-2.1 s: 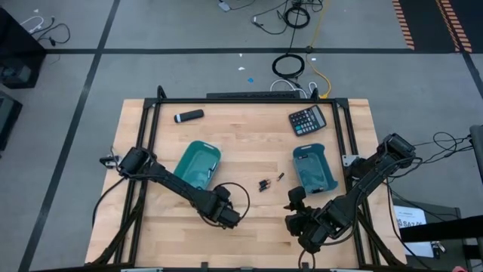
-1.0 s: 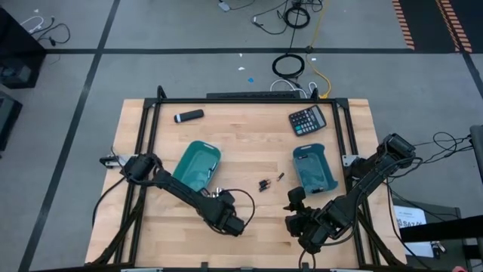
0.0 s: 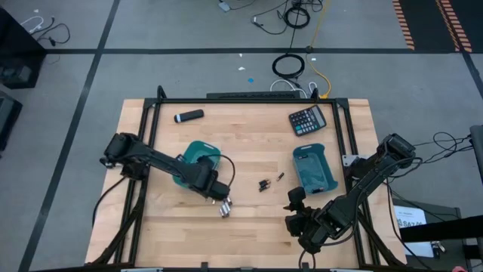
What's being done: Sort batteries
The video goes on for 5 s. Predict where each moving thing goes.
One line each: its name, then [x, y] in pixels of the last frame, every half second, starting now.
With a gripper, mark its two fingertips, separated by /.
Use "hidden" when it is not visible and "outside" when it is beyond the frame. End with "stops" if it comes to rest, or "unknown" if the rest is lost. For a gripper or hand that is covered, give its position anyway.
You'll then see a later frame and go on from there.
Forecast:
silver battery: [229, 200] [229, 200] [229, 200] [229, 200] hidden hidden hidden hidden [232, 198] [235, 197] [238, 196]
robot's left gripper: [191, 172]/[192, 174] [194, 173]/[205, 181] [211, 204]/[218, 209] [205, 206]/[210, 209] [206, 200]/[211, 203] [205, 196]/[209, 198] [207, 199]/[208, 200] [211, 203]/[211, 203] [209, 166]/[209, 166] [203, 151]/[210, 156] [218, 183]/[224, 188]

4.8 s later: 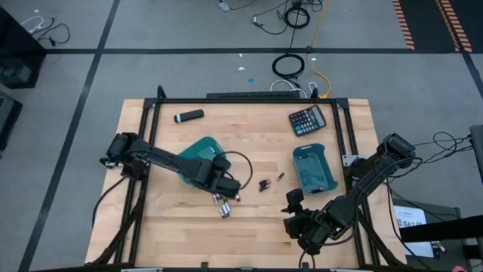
robot's left gripper: [214, 174]/[221, 180] [217, 195]/[222, 199] [233, 200]/[237, 204] [236, 189]/[238, 195] [241, 188]/[239, 194] [241, 190]/[241, 197] [239, 190]/[244, 193] [238, 196]/[244, 197] [236, 194]/[242, 194] [235, 195]/[241, 195] [236, 198]/[237, 198]
robot's right gripper: [283, 219]/[281, 211] [284, 221]/[282, 213] [287, 227]/[284, 218] [292, 223]/[289, 215] [295, 228]/[292, 220] [294, 228]/[291, 220] [292, 225]/[290, 217] [292, 226]/[290, 218] [297, 223]/[295, 215] [298, 226]/[296, 217] [297, 228]/[295, 219]

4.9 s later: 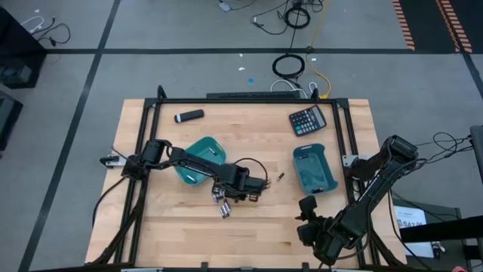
robot's left gripper: [236, 198]/[238, 198] [236, 190]/[237, 191] [226, 171]/[228, 171] [212, 163]/[214, 163] [189, 165]/[192, 167] [195, 160]/[201, 167] [191, 153]/[195, 159] [202, 166]/[205, 170] [192, 162]/[195, 166] [186, 163]/[188, 167] [188, 168]/[189, 173]
robot's right gripper: [297, 227]/[295, 218] [297, 228]/[294, 220] [297, 229]/[295, 221] [300, 229]/[298, 221] [301, 207]/[301, 200] [297, 207]/[296, 200] [267, 175]/[267, 167] [268, 182]/[266, 176] [276, 177]/[274, 170] [280, 178]/[277, 173] [279, 180]/[277, 176]

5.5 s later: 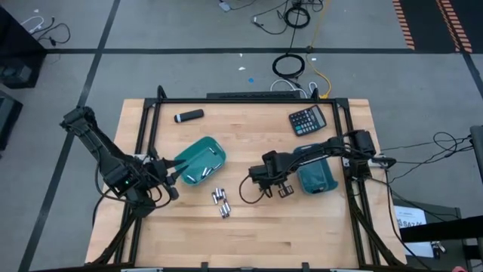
robot's left gripper: [187, 161]/[189, 166] [187, 161]/[190, 165] [188, 162]/[190, 166] [188, 157]/[191, 161] [202, 156]/[204, 161] [210, 157]/[212, 162] [203, 143]/[205, 148] stops
robot's right gripper: [276, 176]/[276, 176] [282, 167]/[282, 166] [311, 156]/[312, 153] [286, 171]/[288, 161] [269, 182]/[268, 175] [266, 189]/[264, 183] [262, 192]/[260, 186] [262, 194]/[259, 188] [264, 192]/[263, 191] [275, 178]/[275, 177] [302, 168]/[302, 164]

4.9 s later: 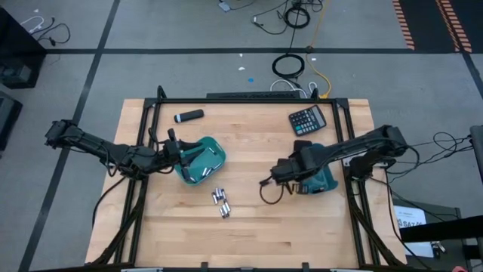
black and copper battery: [266, 184] [266, 184] [266, 184] hidden hidden hidden hidden hidden hidden [318, 183] [318, 183]
robot's right gripper: [298, 168]/[298, 166] [313, 169]/[315, 161] [278, 182]/[277, 172] [268, 186]/[266, 180] [266, 189]/[265, 183] [268, 190]/[268, 189] [293, 171]/[293, 170] [309, 164]/[313, 155] [272, 182]/[272, 174] [264, 184]/[263, 179] [268, 185]/[268, 184]

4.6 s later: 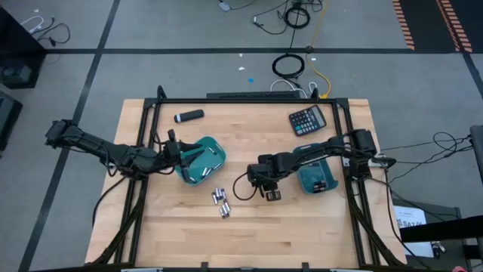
robot's left gripper: [203, 145]/[205, 150] [203, 145]/[205, 150] [203, 146]/[205, 150] [204, 149]/[206, 153] [204, 149]/[206, 153] [205, 153]/[206, 158] [205, 155]/[206, 159] [214, 169]/[215, 174] [211, 178]/[211, 182] [213, 196]/[211, 200] [213, 197]/[210, 201]
robot's right gripper: [265, 185]/[264, 179] [270, 185]/[270, 184] [285, 164]/[285, 164] [309, 162]/[310, 161] [315, 169]/[316, 166] [292, 166]/[294, 161] [262, 171]/[263, 167] [255, 193]/[256, 190] [254, 185]/[256, 182] [260, 185]/[261, 183] [260, 185]/[261, 183]

